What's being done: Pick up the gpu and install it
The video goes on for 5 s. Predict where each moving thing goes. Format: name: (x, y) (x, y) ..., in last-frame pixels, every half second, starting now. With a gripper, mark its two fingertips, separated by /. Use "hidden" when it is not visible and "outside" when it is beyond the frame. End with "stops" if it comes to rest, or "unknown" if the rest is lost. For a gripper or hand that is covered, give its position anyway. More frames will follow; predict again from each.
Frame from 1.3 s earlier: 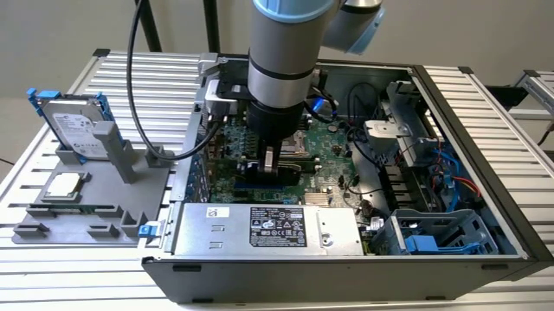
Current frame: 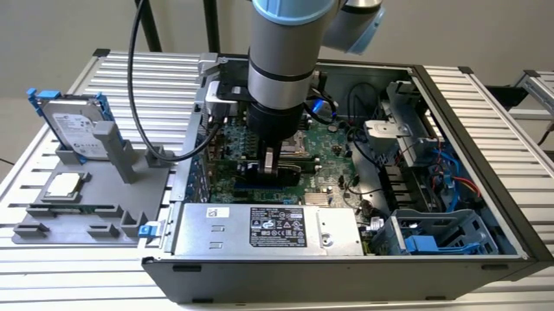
gripper: (265, 175)/(265, 175) (265, 176)/(265, 176) (265, 176)/(265, 176) (265, 176)/(265, 176) (265, 177)/(265, 177) (265, 178)/(265, 178) (265, 179)/(265, 179) (265, 180)/(265, 180) (265, 180)/(265, 180) (267, 157)/(265, 197) (267, 155)/(265, 195)

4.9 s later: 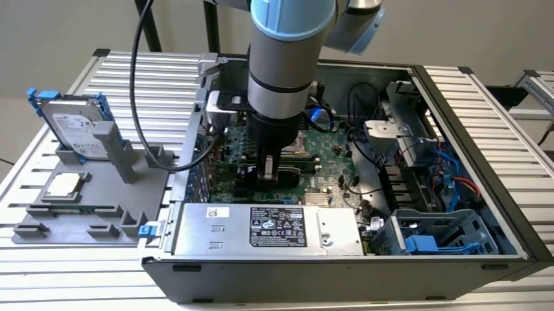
gripper: (267, 157)/(265, 197) (267, 148)/(265, 189) (268, 140)/(266, 181) (269, 130)/(267, 172) (270, 123)/(268, 165) (270, 126)/(268, 163) (269, 148)/(269, 148) stops

